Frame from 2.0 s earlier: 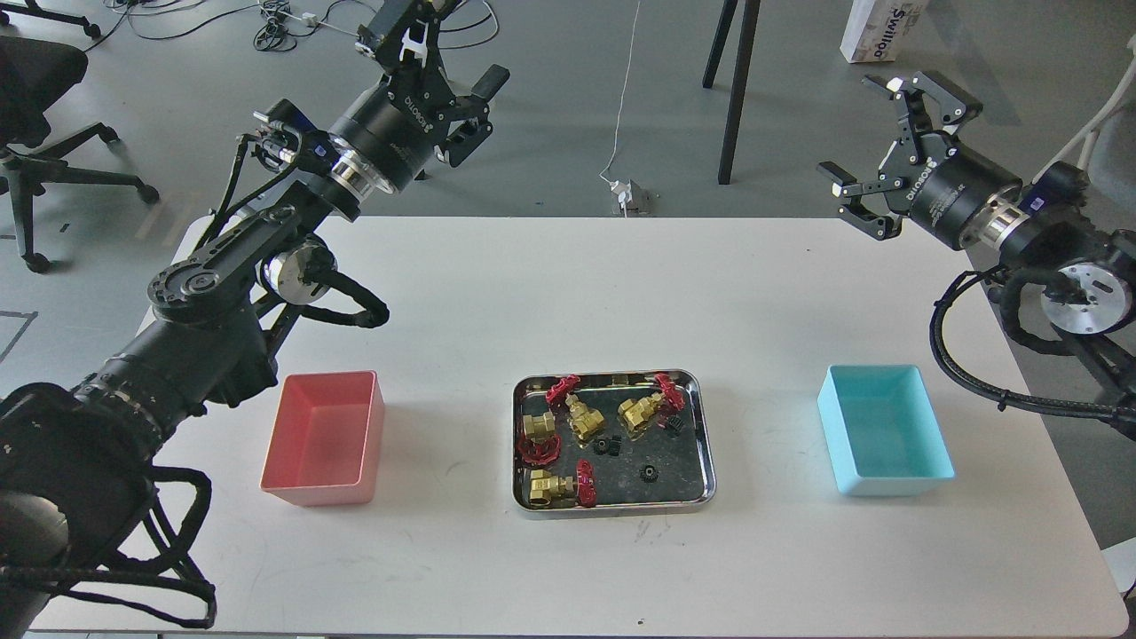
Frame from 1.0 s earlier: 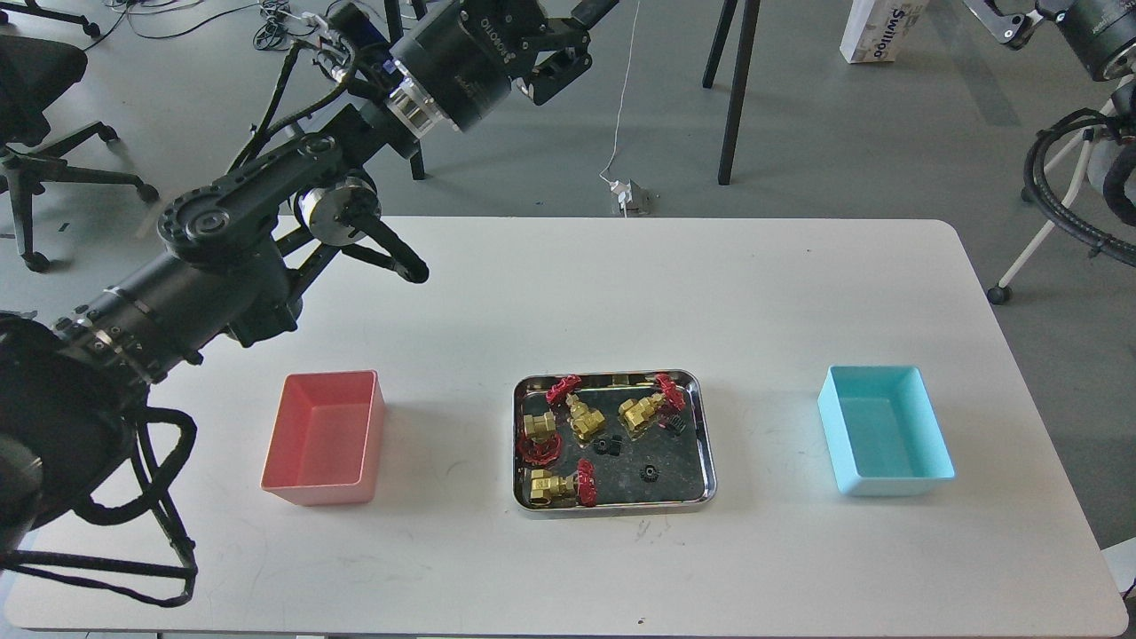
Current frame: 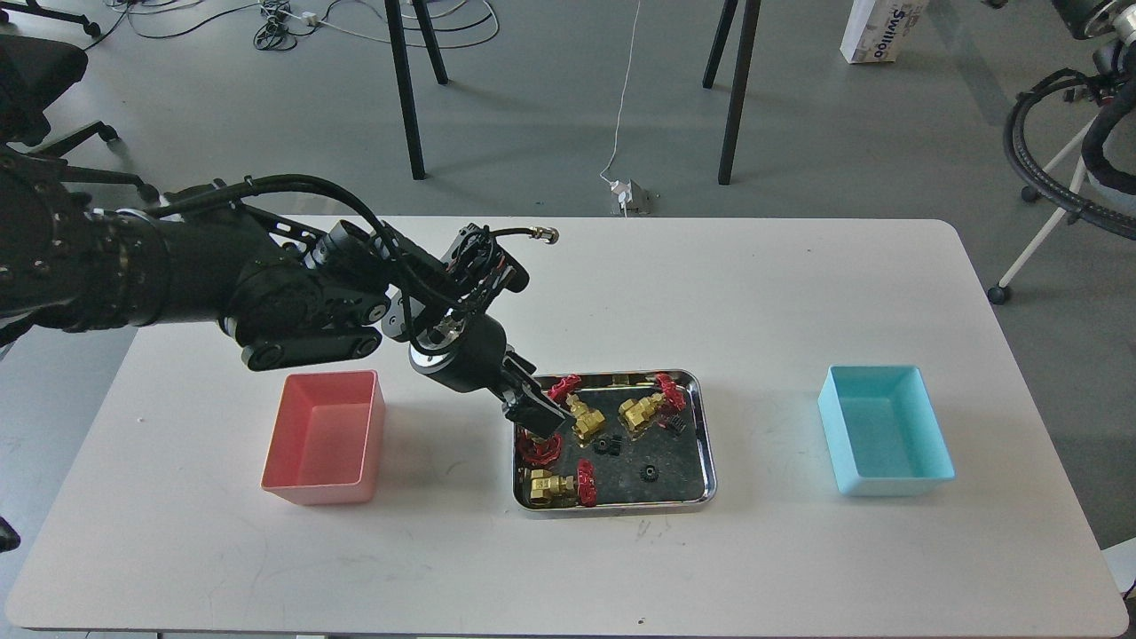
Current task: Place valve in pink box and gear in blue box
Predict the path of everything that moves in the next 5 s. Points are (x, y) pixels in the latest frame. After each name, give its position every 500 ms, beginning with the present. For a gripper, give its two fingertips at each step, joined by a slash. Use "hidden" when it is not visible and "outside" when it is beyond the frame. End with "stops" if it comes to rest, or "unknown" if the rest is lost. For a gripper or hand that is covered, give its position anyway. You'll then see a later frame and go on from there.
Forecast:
brass valve with red handwheel: (538, 438) (539, 438) (540, 440) (541, 442) (559, 444) (545, 409) (452, 358) (348, 372) (314, 405) (316, 427) (346, 404)
robot's left gripper: (561, 421)/(521, 375) (541, 446)/(506, 404) (543, 443)/(514, 410) (543, 438)/(528, 420) (564, 429)/(559, 423) (545, 393)/(541, 387) (462, 343)/(457, 338) (341, 357)/(336, 352) (308, 391)/(302, 386) (315, 416)/(306, 407) (337, 411)/(311, 386)

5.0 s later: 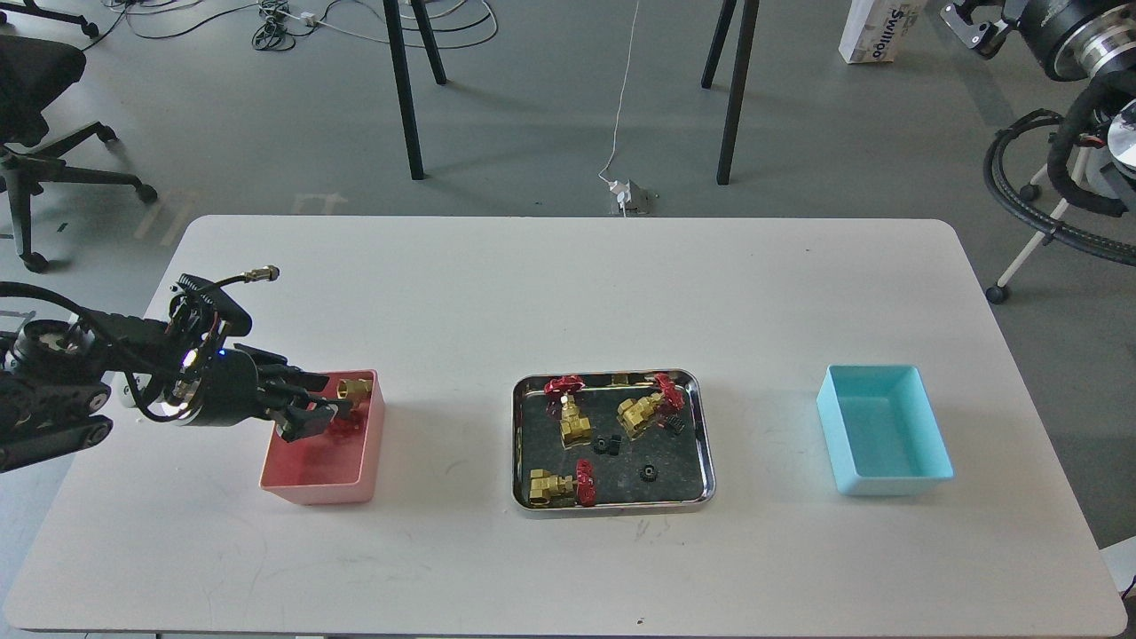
robot's left gripper: (338, 412)/(311, 386) (384, 229)/(346, 224) outside outside/(486, 55) (437, 2)/(485, 77) (436, 13)/(483, 87) (435, 25)/(482, 97) (439, 34)/(485, 105) (440, 35)/(486, 107) (440, 48)/(486, 119) (441, 50)/(487, 121)
robot's right gripper: outside outside/(840, 32) (680, 321)/(737, 295) (663, 472)/(688, 429) (628, 479)/(649, 441) (657, 478)/(677, 440) (647, 479)/(668, 442) (643, 473)/(664, 438) (642, 479)/(663, 444) (642, 481)/(663, 448) (637, 482)/(654, 455)

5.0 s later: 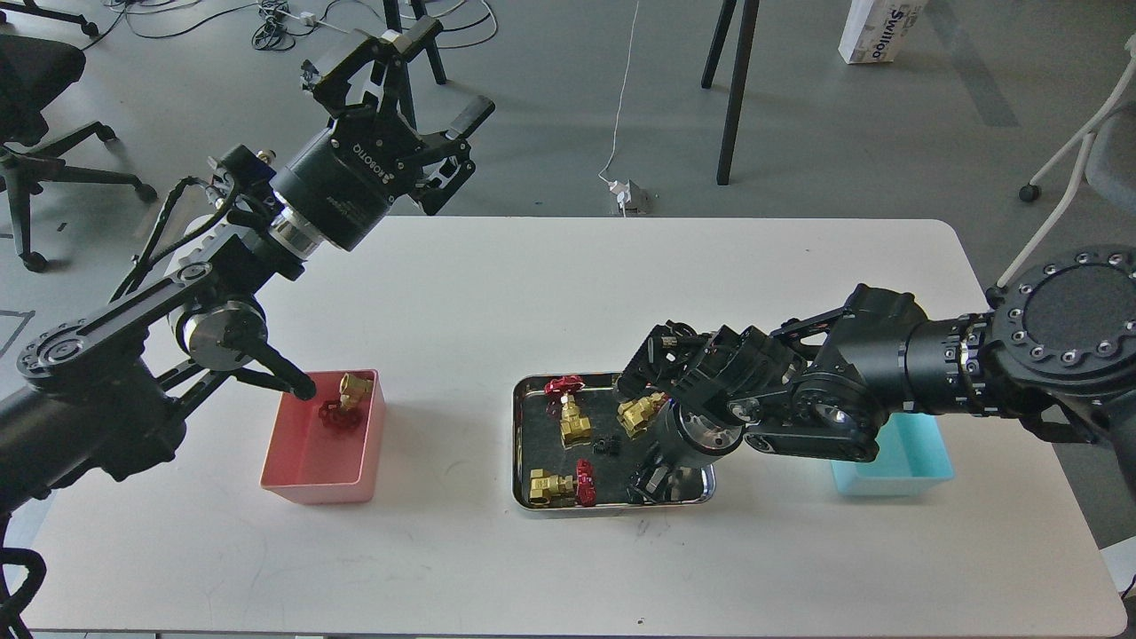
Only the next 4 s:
small black gear: (646, 483) (646, 484) (646, 486) (645, 487) (647, 471) (759, 344) (870, 389) (874, 426) (875, 442)
robot's left gripper: (441, 50)/(487, 121) (444, 51)/(490, 122) (446, 55)/(492, 126) (446, 57)/(492, 127) (447, 58)/(493, 128) (465, 63)/(510, 133) (488, 71)/(532, 140) (488, 73)/(532, 143) (473, 40)/(516, 111)
robot's right gripper: (637, 482)/(654, 455) (640, 481)/(653, 460) (645, 475)/(651, 465) (647, 475)/(651, 470) (632, 465)/(635, 460) (739, 337)/(743, 334) (864, 393)/(871, 390) (856, 417)/(917, 396) (808, 138)/(840, 188)

